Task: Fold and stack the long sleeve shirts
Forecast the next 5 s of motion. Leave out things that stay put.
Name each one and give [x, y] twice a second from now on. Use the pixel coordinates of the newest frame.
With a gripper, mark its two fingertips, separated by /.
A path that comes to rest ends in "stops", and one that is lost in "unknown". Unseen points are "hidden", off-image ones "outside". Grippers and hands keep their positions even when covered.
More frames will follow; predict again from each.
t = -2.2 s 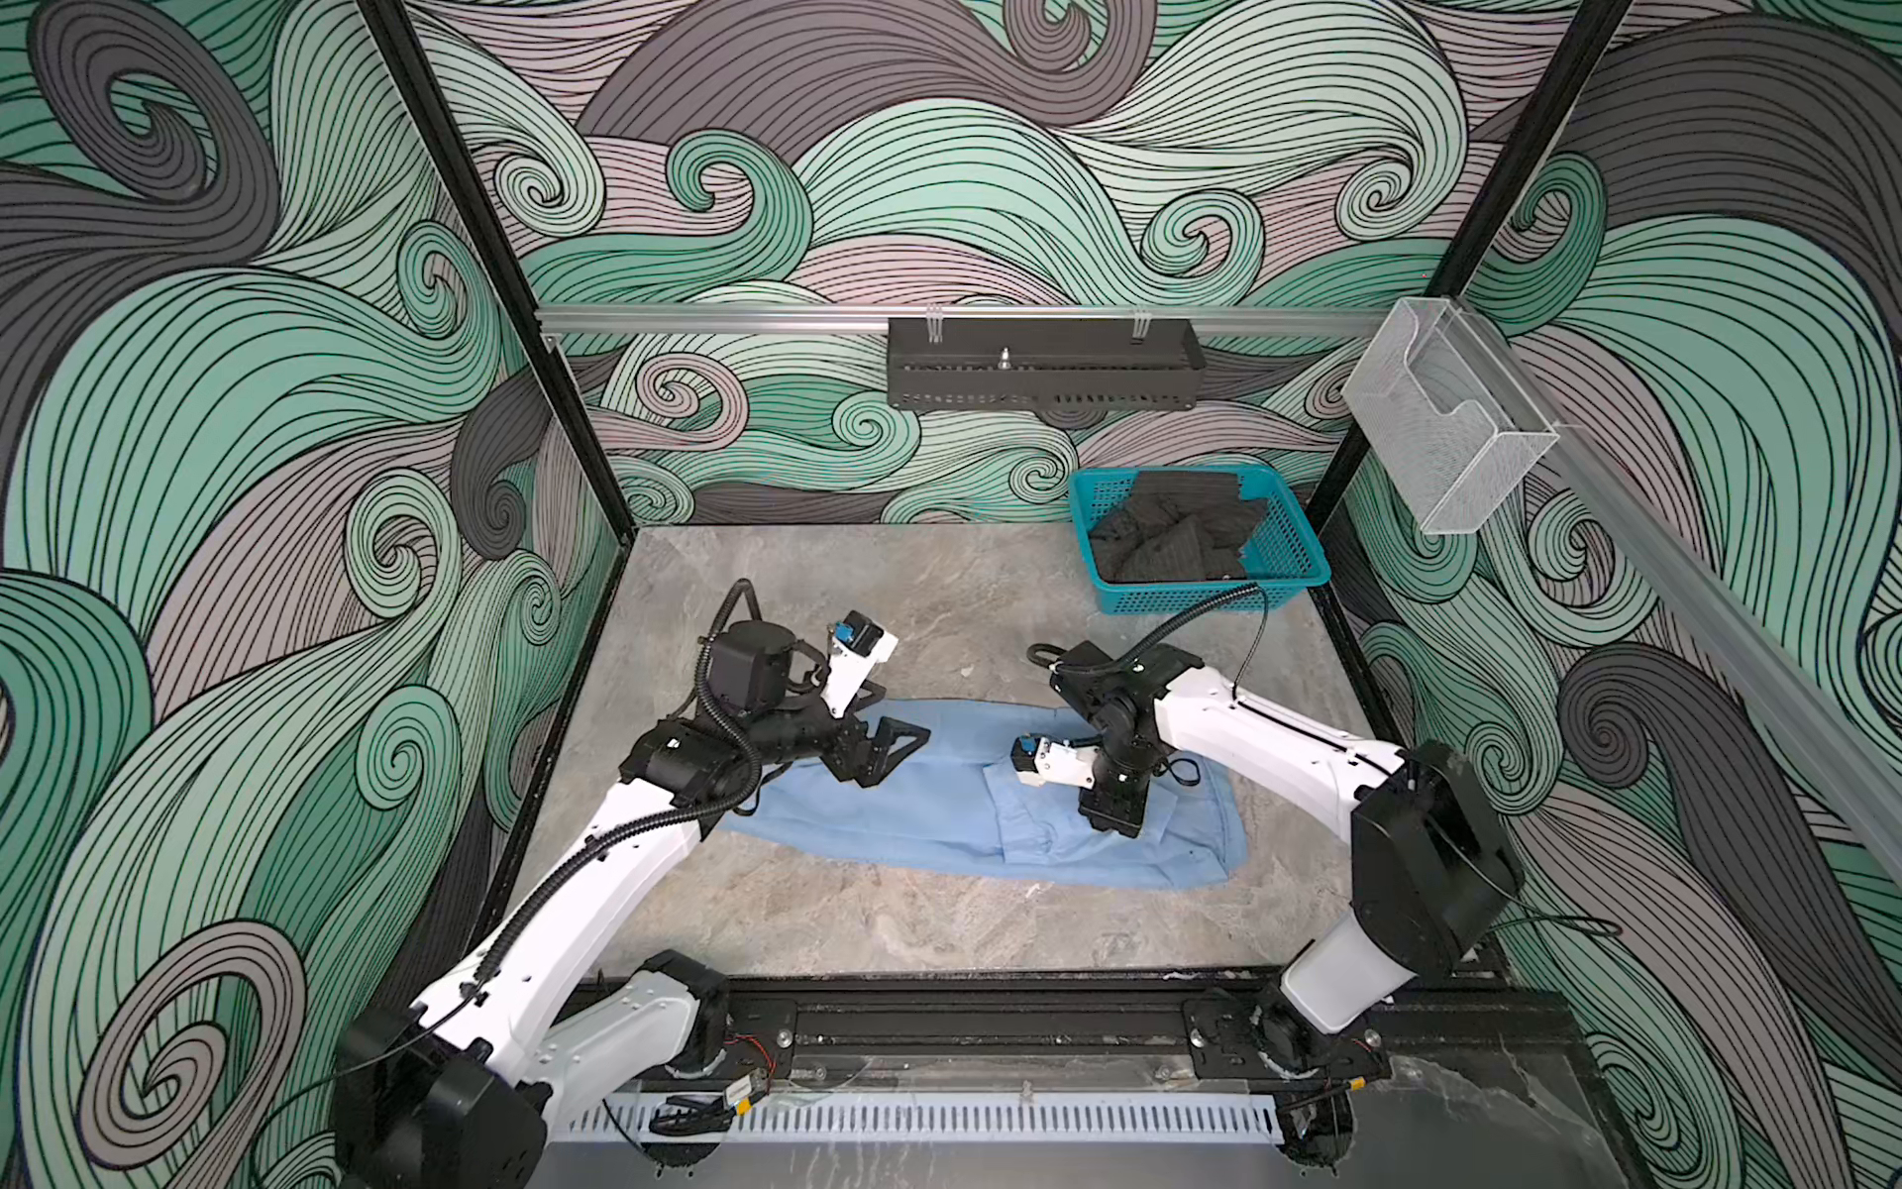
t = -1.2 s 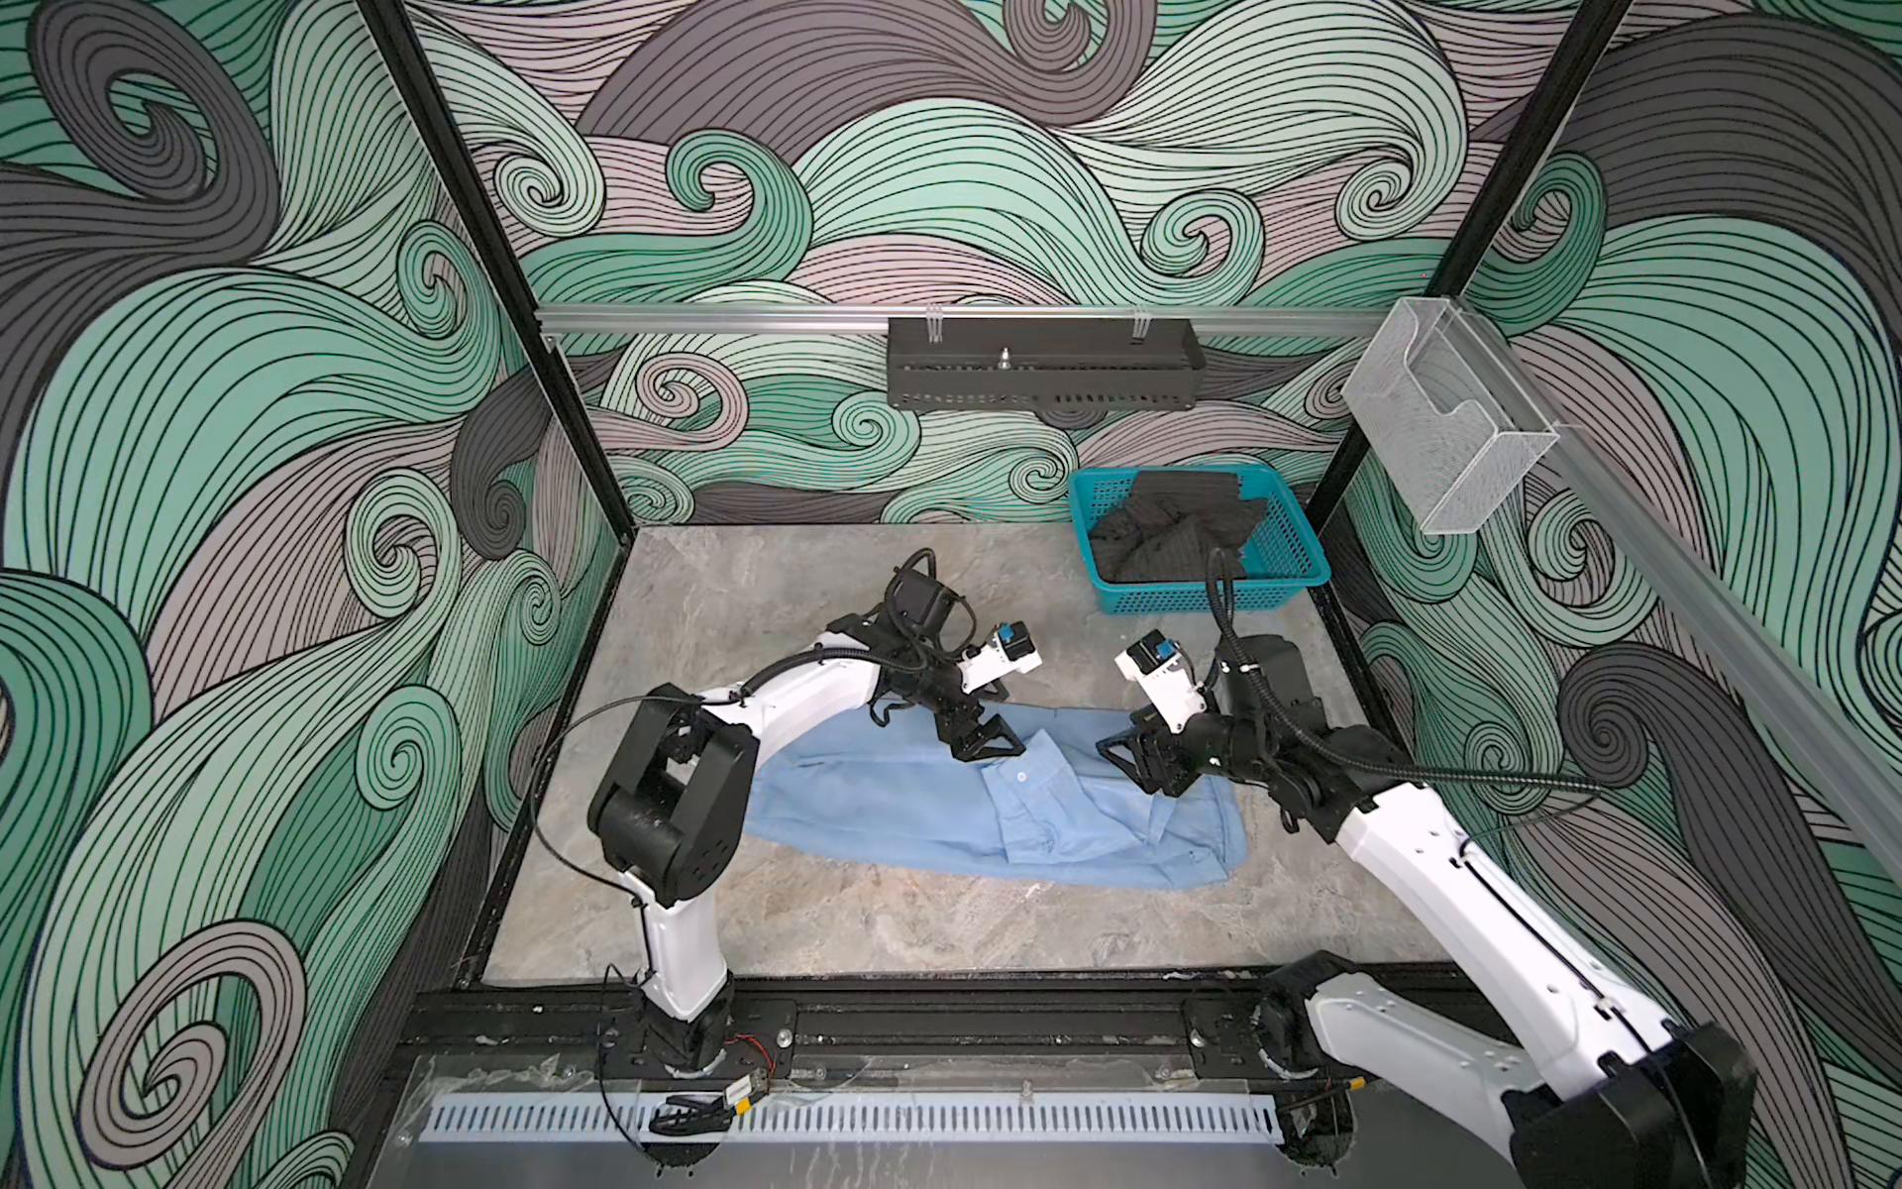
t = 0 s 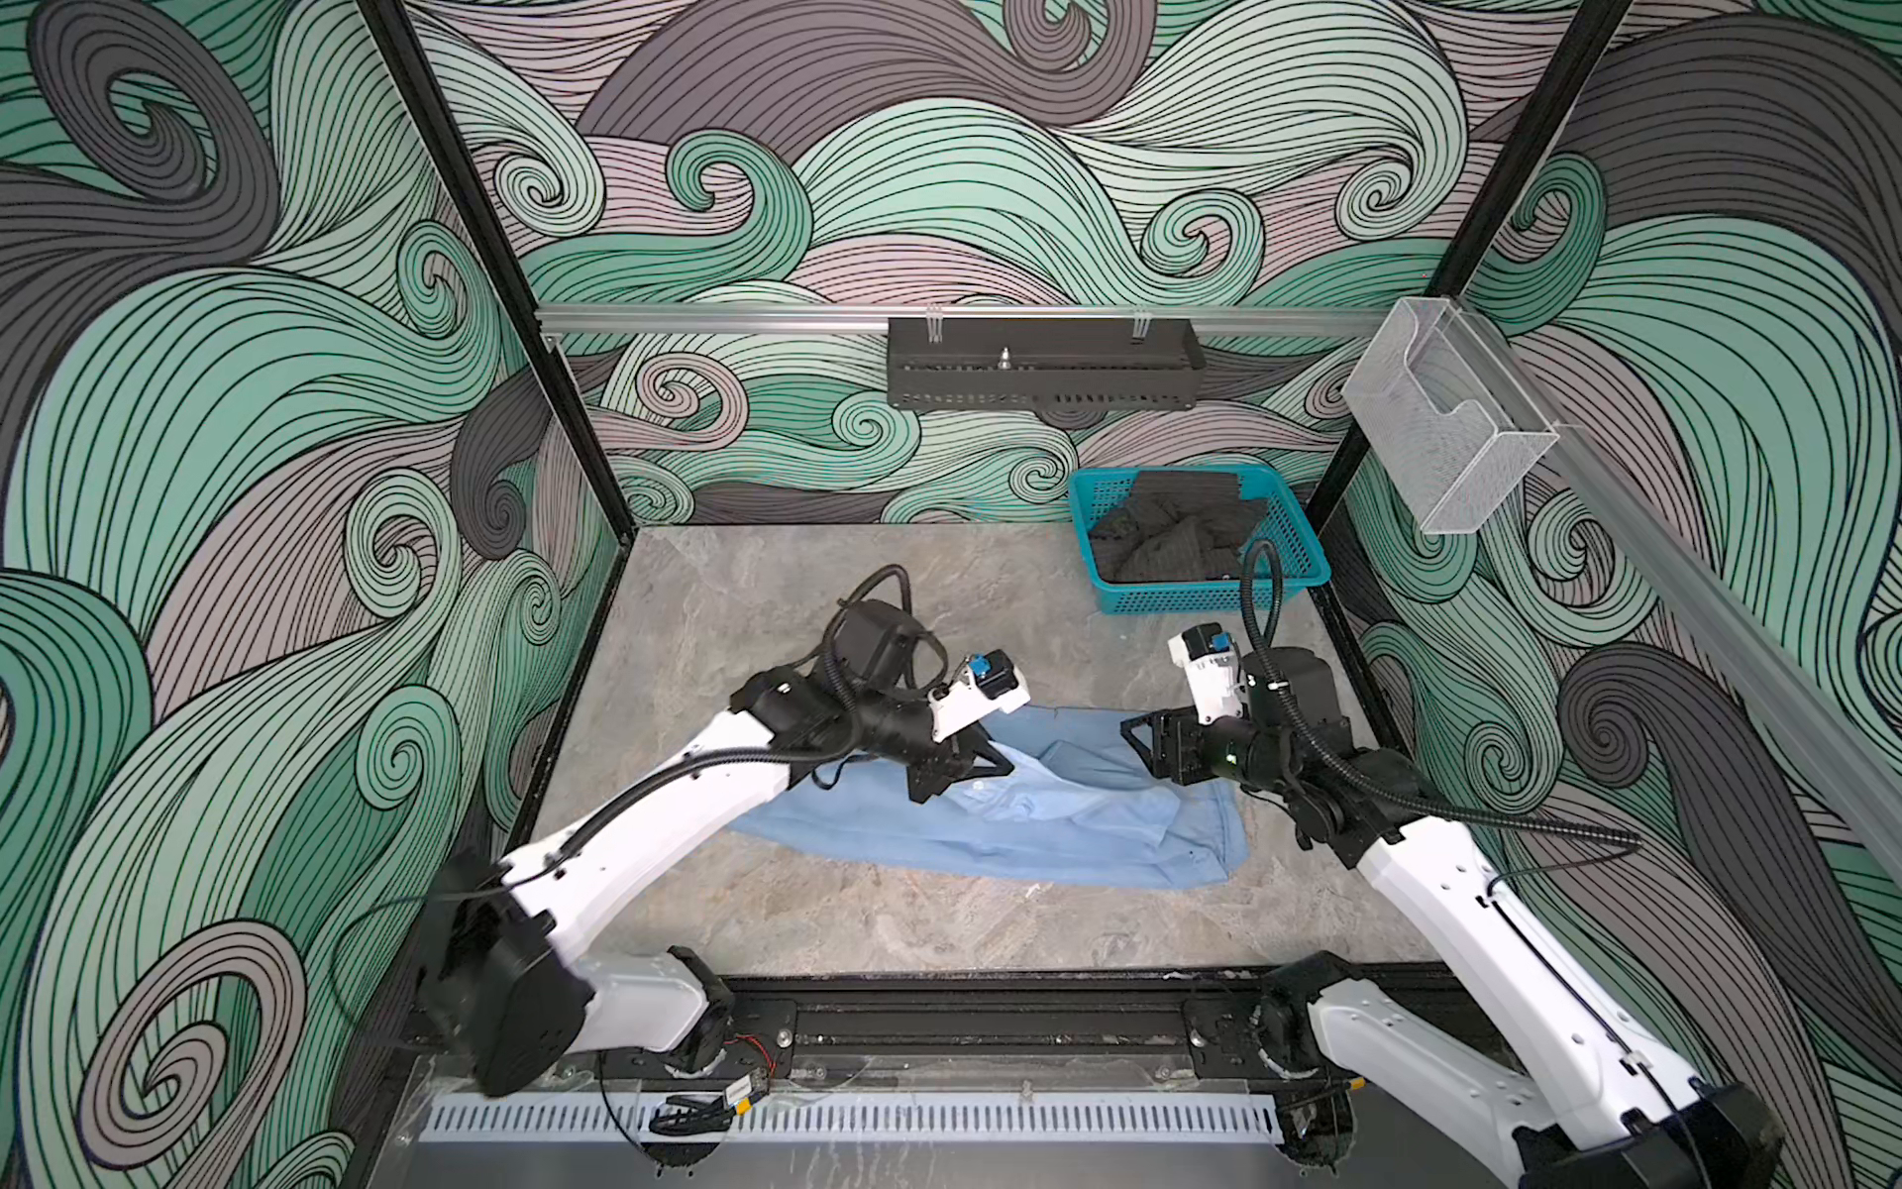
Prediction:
left gripper: [1010, 767]/[1004, 773] [951, 913]/[945, 921] [953, 854]/[947, 860] [897, 744]/[891, 752] [815, 717]/[808, 731] [783, 731]/[769, 740] [779, 730]/[755, 737] [782, 723]/[755, 732] [782, 710]/[755, 719] [782, 713]/[755, 722] [789, 704]/[743, 709]
right gripper: [1123, 728]/[1153, 773] [1117, 734]/[1144, 764] [1122, 746]/[1152, 765] [1129, 743]/[1161, 757] [1142, 740]/[1170, 751] [1148, 734]/[1178, 747] [1148, 724]/[1182, 739] [1140, 733]/[1175, 747] stops

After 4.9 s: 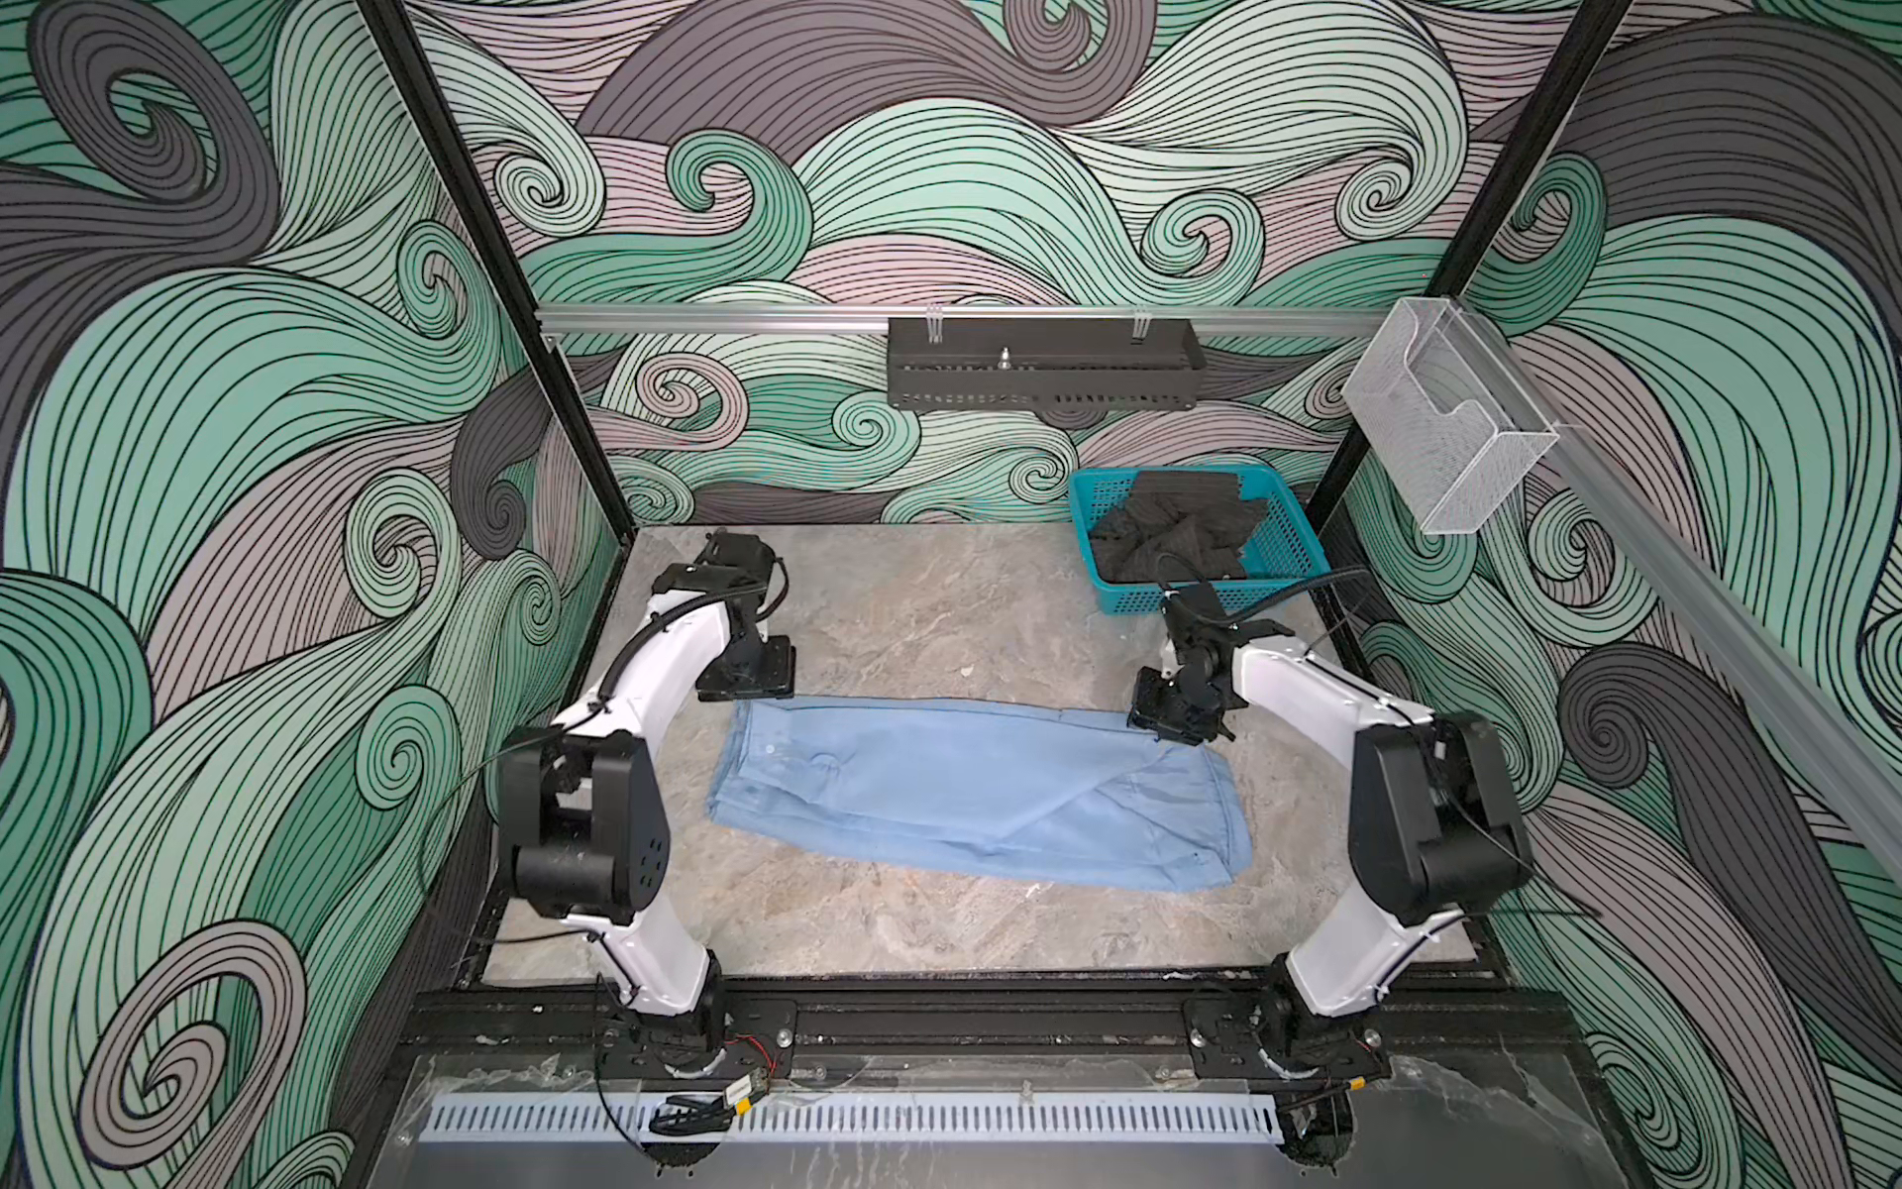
light blue long sleeve shirt: [981, 791] [981, 794] [954, 820] [942, 813] [939, 811] [939, 812] [923, 810] [855, 791] [841, 779] [841, 779] [866, 778]
left gripper: [779, 693]/[734, 699] [829, 749]/[779, 749] [814, 829]/[764, 847] [846, 745]/[791, 763] [996, 697]/[958, 708] [1090, 735]/[1059, 762] [1065, 706]/[1038, 726] [968, 658]/[936, 661] [903, 613]/[868, 622] [742, 565]/[733, 599] [720, 602]/[720, 640]
right gripper: [1132, 722]/[1171, 737] [1159, 794]/[1198, 826] [1138, 794]/[1180, 823] [1109, 724]/[1153, 749] [1174, 672]/[1199, 696] [1200, 678]/[1224, 702] [1198, 678]/[1221, 702] [1186, 678]/[1210, 702] [1087, 697]/[1109, 726] [854, 792]/[871, 831] [823, 849]/[847, 887]

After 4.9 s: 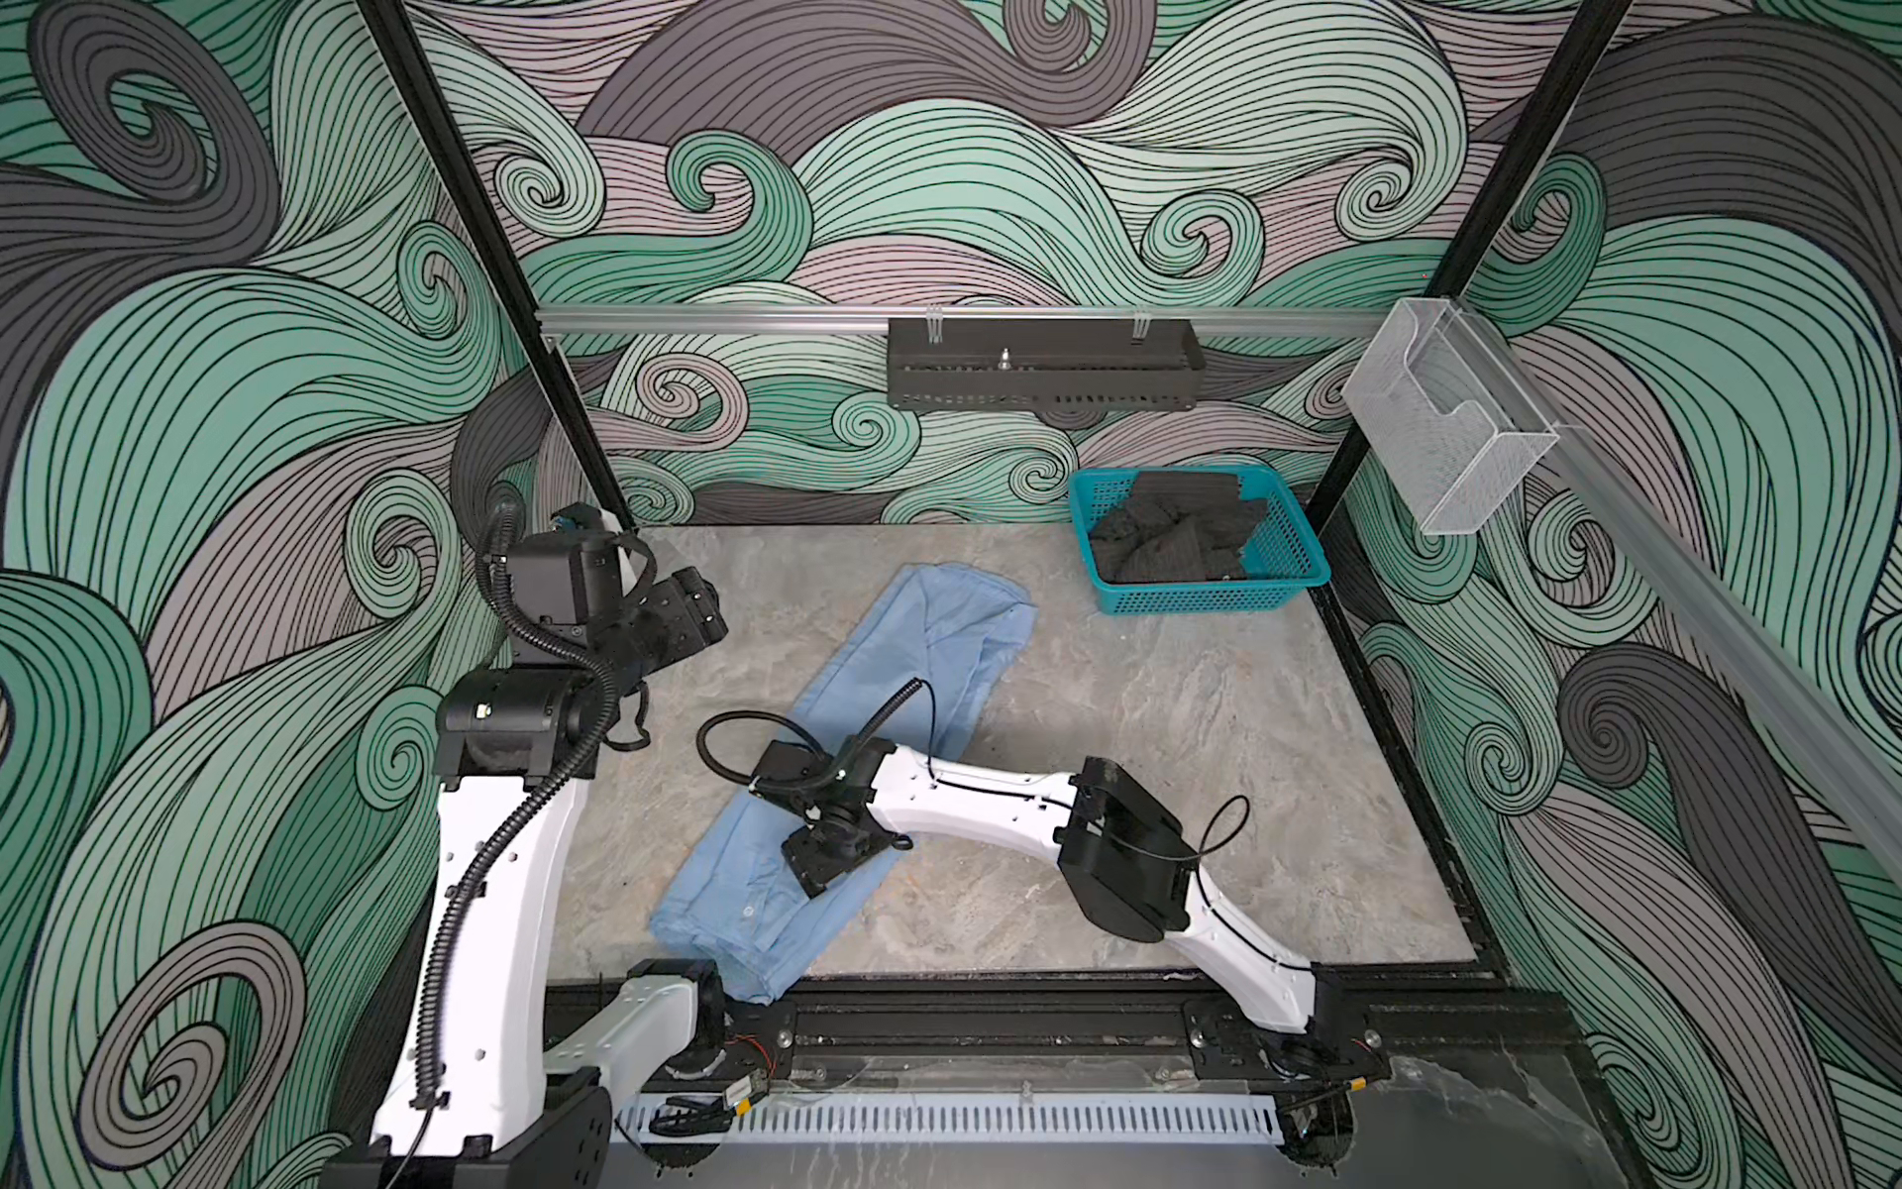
light blue long sleeve shirt: [841, 779] [957, 773] [963, 770] [961, 768] [949, 756] stops
left gripper: [716, 600]/[716, 639] [742, 615]/[740, 650] [862, 743]/[832, 770] [887, 817]/[845, 846] [915, 844]/[864, 875] [909, 825]/[866, 855] [885, 878]/[842, 915] [906, 907]/[862, 948] stops
right gripper: [788, 856]/[811, 895] [955, 817]/[981, 853] [1019, 725]/[1028, 764] [990, 742]/[1026, 758] [965, 731]/[1015, 735] [1016, 711]/[1053, 726] [1043, 847]/[1073, 868] [1002, 892]/[1034, 913] [1005, 897]/[1027, 913] [1013, 904]/[1028, 919] [1017, 913]/[1030, 926]

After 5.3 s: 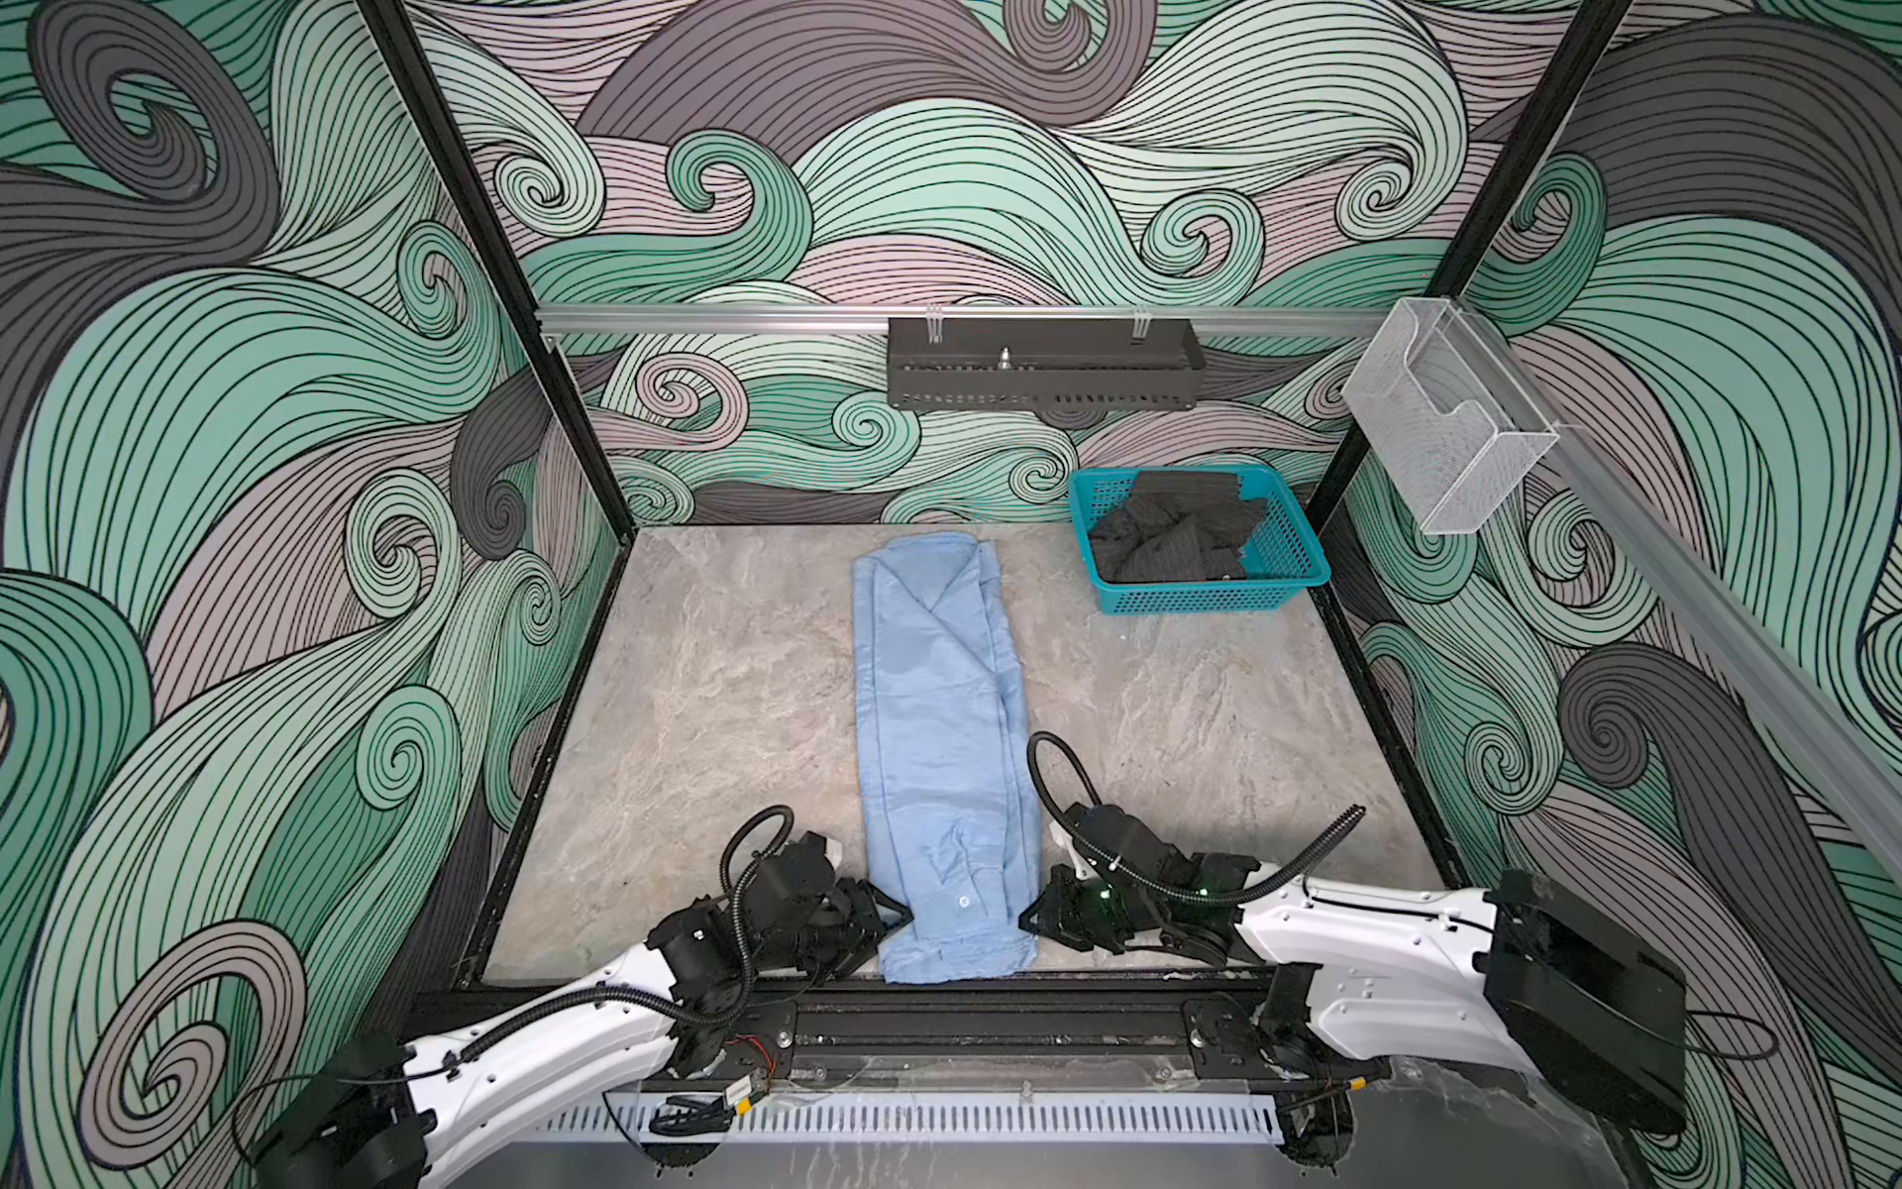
light blue long sleeve shirt: [948, 761] [949, 768] [951, 790] [949, 751] [941, 690] [935, 646] [930, 634] stops
left gripper: [909, 913]/[877, 945] [896, 940]/[884, 952] [893, 954]/[884, 965] [914, 881]/[906, 889] [918, 759]/[912, 767] [902, 674]/[896, 680] [885, 641]/[878, 650] [882, 620]/[872, 634] [880, 602]/[865, 639] [869, 628]/[847, 667] [900, 684]/[868, 723]
right gripper: [1019, 919]/[1031, 930] [1021, 929]/[1032, 939] [1034, 949]/[1043, 960] [1006, 878]/[1015, 886] [987, 757]/[996, 766] [976, 672]/[985, 681] [970, 625]/[979, 634] [974, 615]/[984, 627] [972, 596]/[987, 624] [994, 601]/[1021, 633] [1006, 631]/[1038, 658]

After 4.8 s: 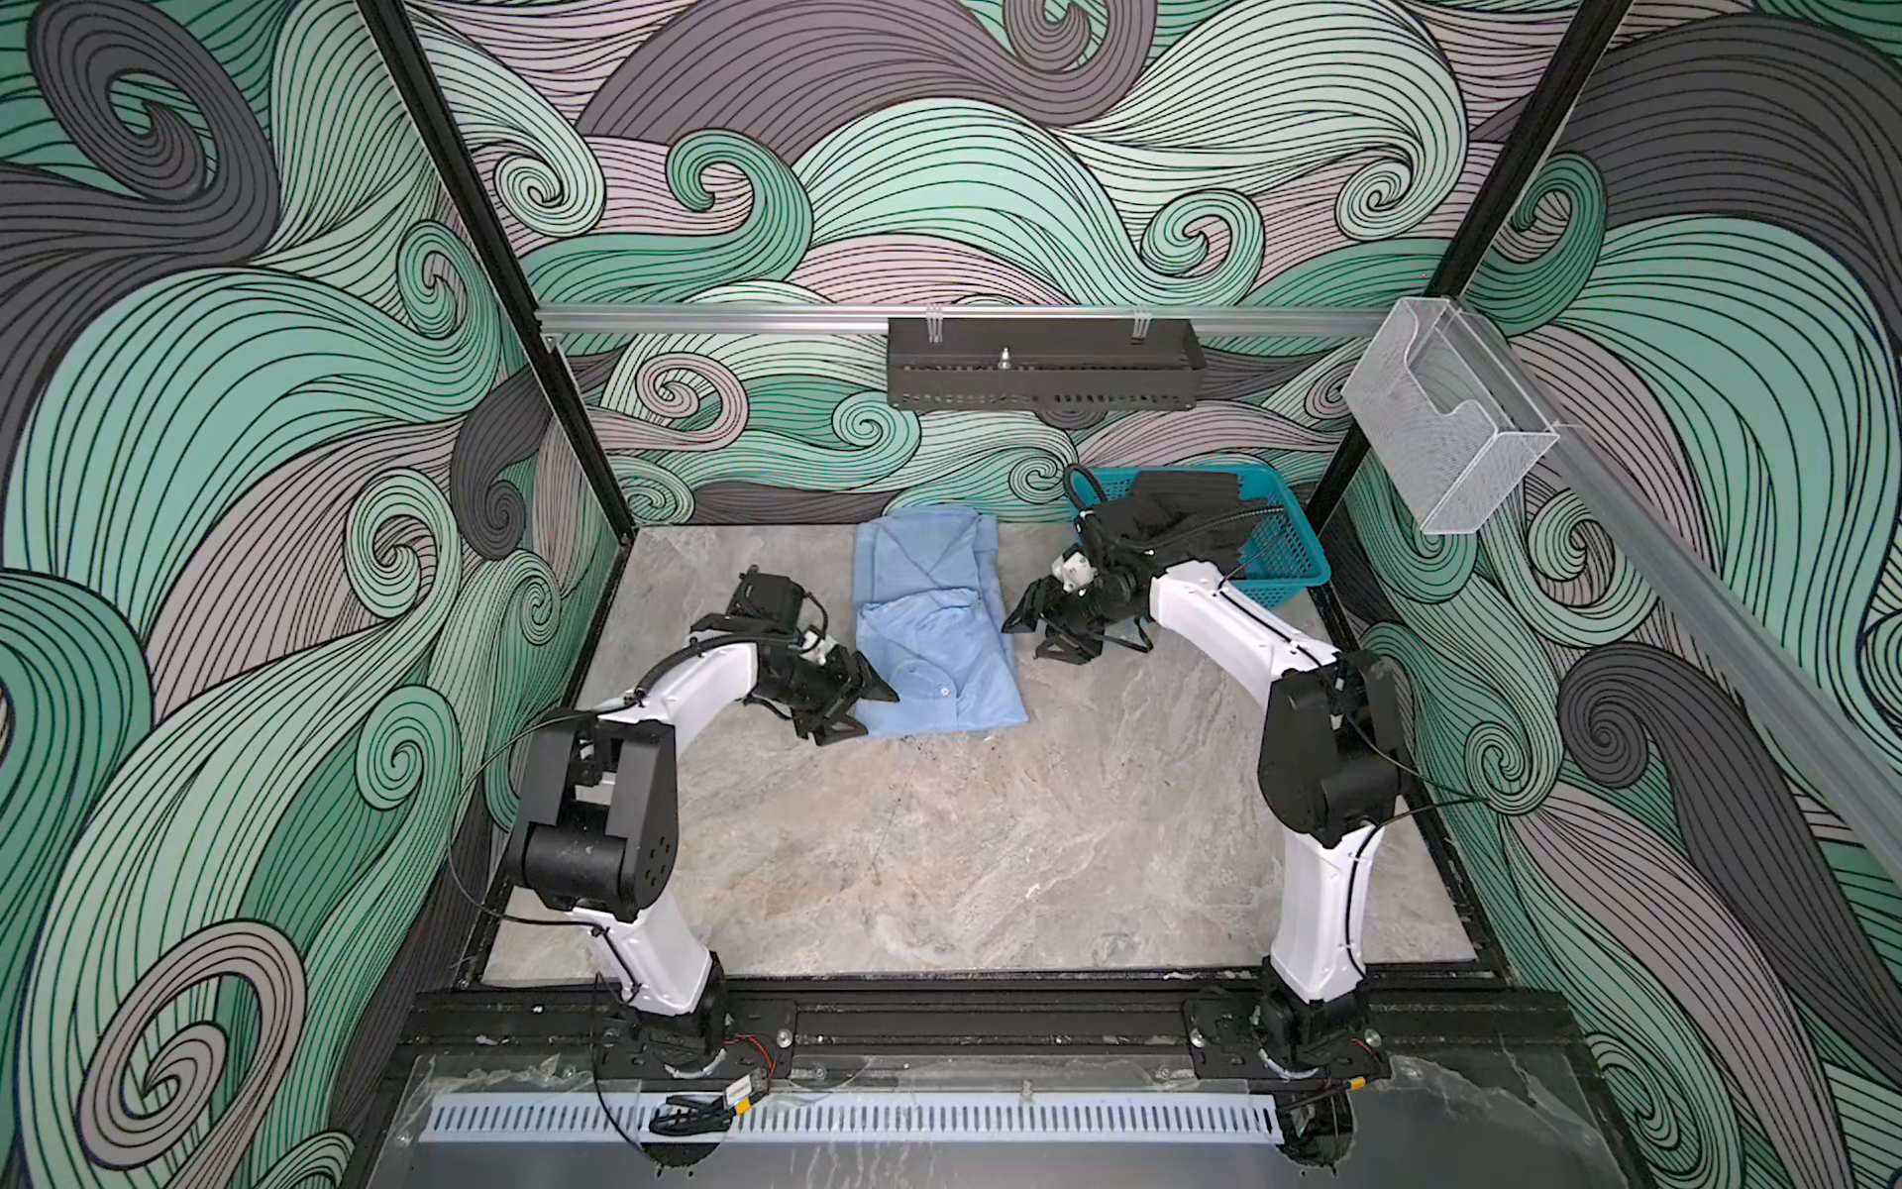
light blue long sleeve shirt: [933, 624] [933, 624] [933, 624] [933, 624] [933, 624] [933, 624] [946, 641] [957, 693] [962, 712] stops
left gripper: [898, 696]/[865, 731] [903, 666]/[874, 710] [906, 636]/[884, 676] [895, 639]/[886, 651] [924, 597]/[903, 627] [909, 577]/[868, 627] [914, 664]/[878, 699] [872, 692]/[831, 726] [874, 701]/[831, 736] [904, 729]/[863, 765] [895, 728]/[857, 764]
right gripper: [1004, 624]/[1037, 651] [1007, 642]/[1040, 669] [1007, 642]/[1040, 669] [1007, 642]/[1040, 669] [1010, 639]/[1043, 666] [993, 594]/[1025, 612] [982, 654]/[1017, 661] [972, 729]/[1013, 736] [981, 725]/[1023, 734] [997, 706]/[1033, 715] [1037, 729]/[1070, 738]

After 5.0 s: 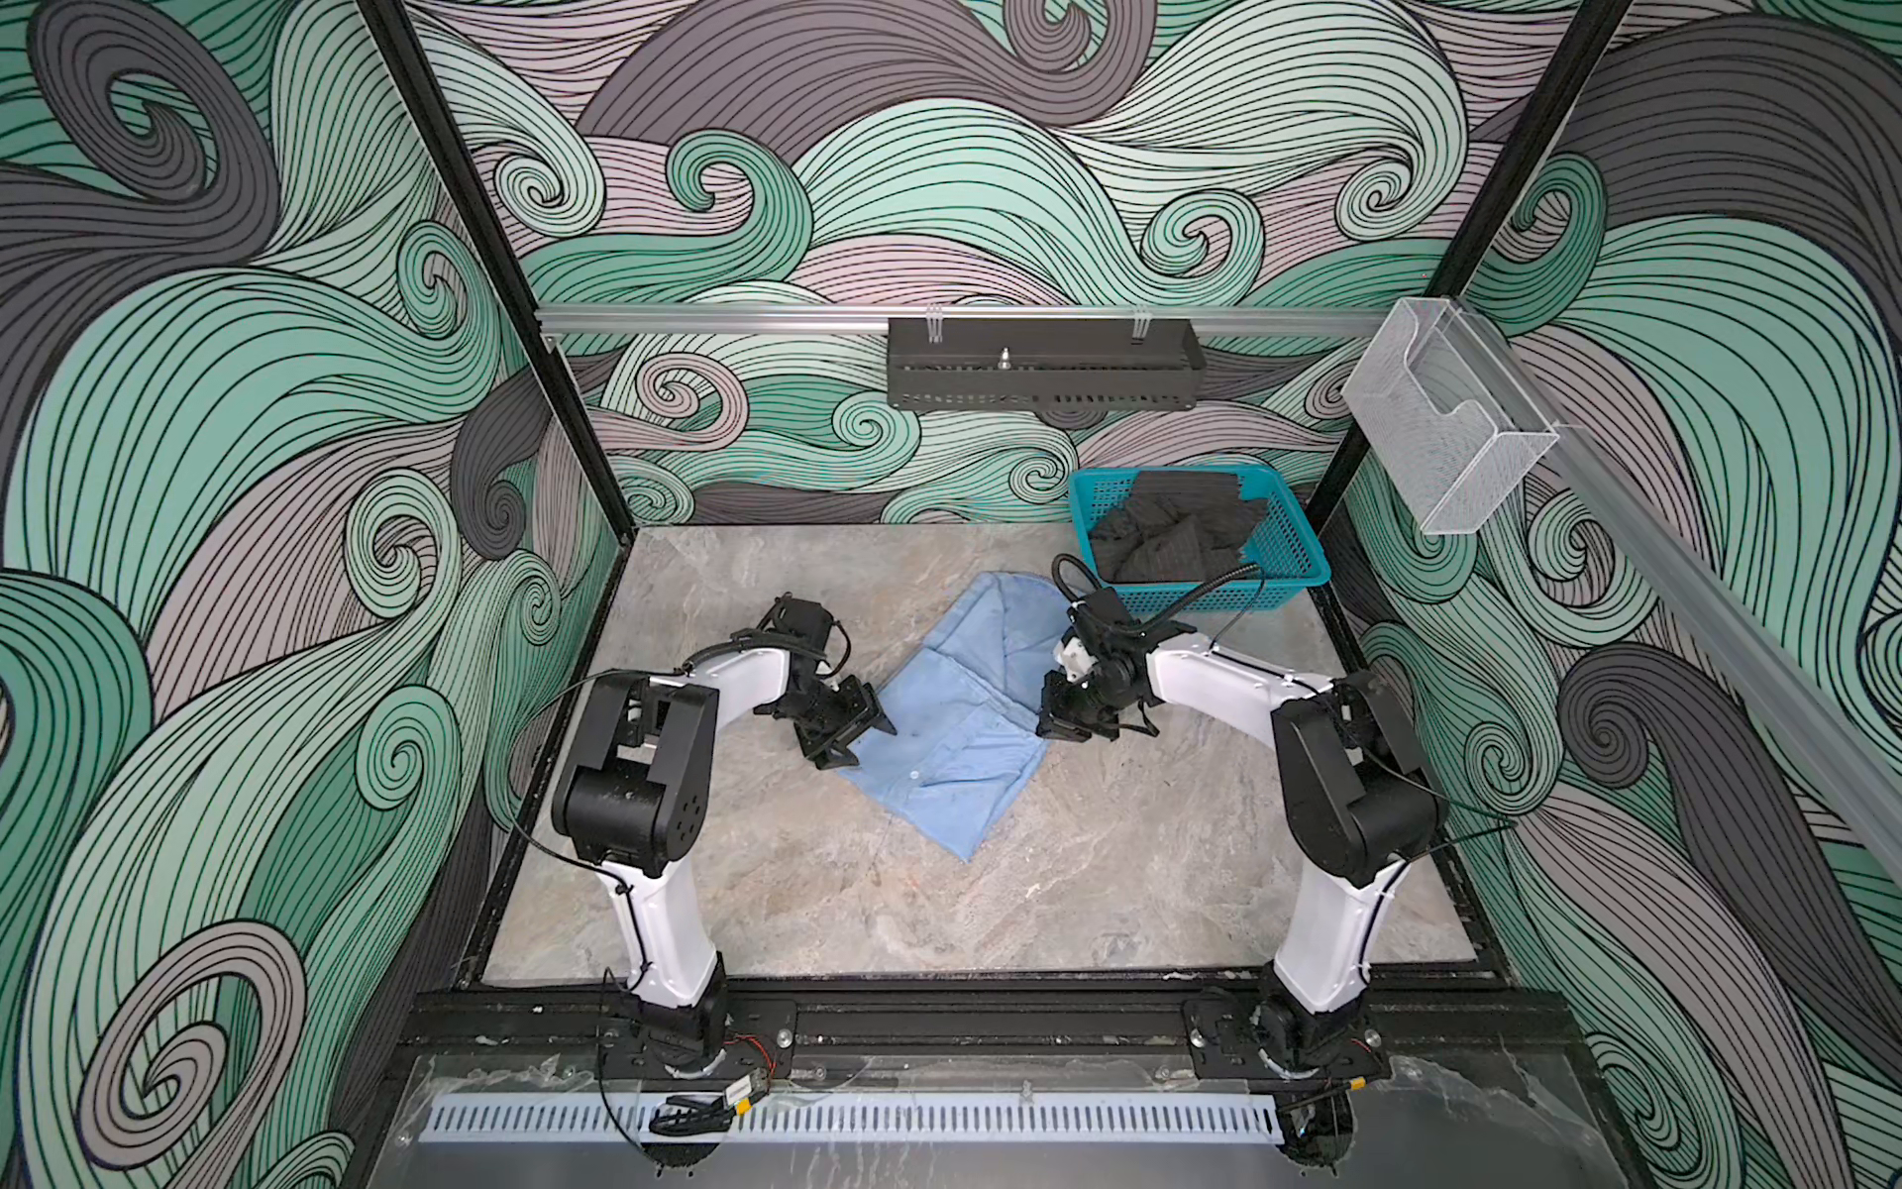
light blue long sleeve shirt: [966, 713] [966, 713] [964, 722] [961, 736] [957, 746] [959, 746] [976, 752] [984, 755] stops
left gripper: [895, 728]/[856, 764] [906, 716]/[862, 755] [916, 726]/[870, 764] [896, 746]/[846, 777] [885, 741]/[834, 771] [917, 751]/[868, 781] [931, 733]/[880, 759] [862, 728]/[812, 758] [828, 755]/[794, 781] [848, 758]/[818, 782] [853, 766]/[834, 776]
right gripper: [1040, 731]/[1073, 740] [1019, 645]/[1058, 657] [1022, 681]/[1060, 689] [1031, 748]/[1067, 754] [1022, 720]/[1064, 730] [1067, 737]/[1106, 749] [1090, 731]/[1128, 743] [1032, 729]/[1073, 739] [989, 735]/[1030, 744] [994, 756]/[1031, 765] [996, 767]/[1032, 773]

